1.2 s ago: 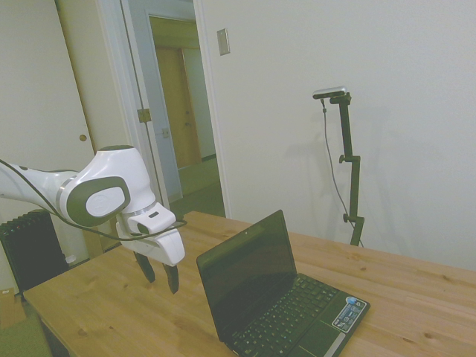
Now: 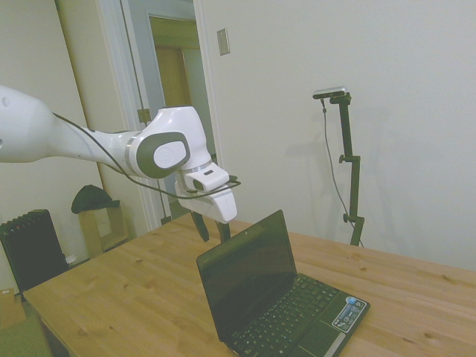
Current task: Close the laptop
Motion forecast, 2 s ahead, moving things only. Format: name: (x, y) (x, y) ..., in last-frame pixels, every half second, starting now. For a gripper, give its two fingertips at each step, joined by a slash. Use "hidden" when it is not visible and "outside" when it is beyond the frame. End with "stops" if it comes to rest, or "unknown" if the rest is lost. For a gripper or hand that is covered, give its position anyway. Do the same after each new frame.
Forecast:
black laptop: (277, 296) (277, 296) (278, 296) (286, 302) (294, 318)
gripper: (226, 247)/(207, 238) (234, 244)/(217, 235) (242, 246)/(233, 240) (262, 259)/(259, 257) (276, 316)/(276, 316)

